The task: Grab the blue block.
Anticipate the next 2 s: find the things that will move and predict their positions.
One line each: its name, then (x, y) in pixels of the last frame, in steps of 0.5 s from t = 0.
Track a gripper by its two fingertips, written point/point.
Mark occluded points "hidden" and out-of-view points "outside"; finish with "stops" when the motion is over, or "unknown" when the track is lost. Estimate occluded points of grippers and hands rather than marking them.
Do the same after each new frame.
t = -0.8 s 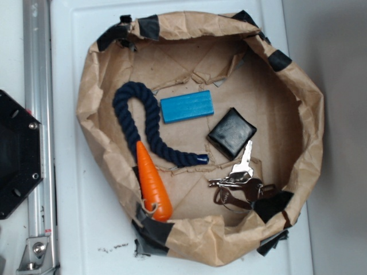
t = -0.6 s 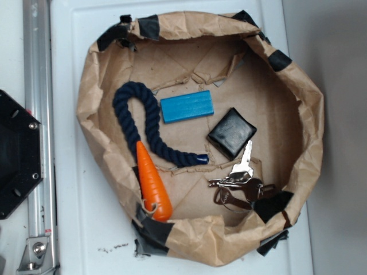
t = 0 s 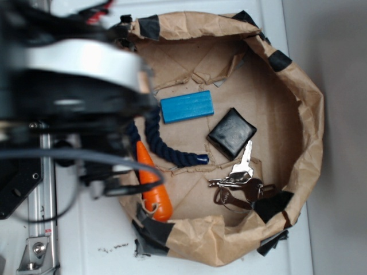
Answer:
black robot gripper: (103, 146)/(99, 74) (185, 135)/(177, 73) (188, 129)/(180, 77) (192, 117)/(185, 86) (190, 116)/(183, 90)

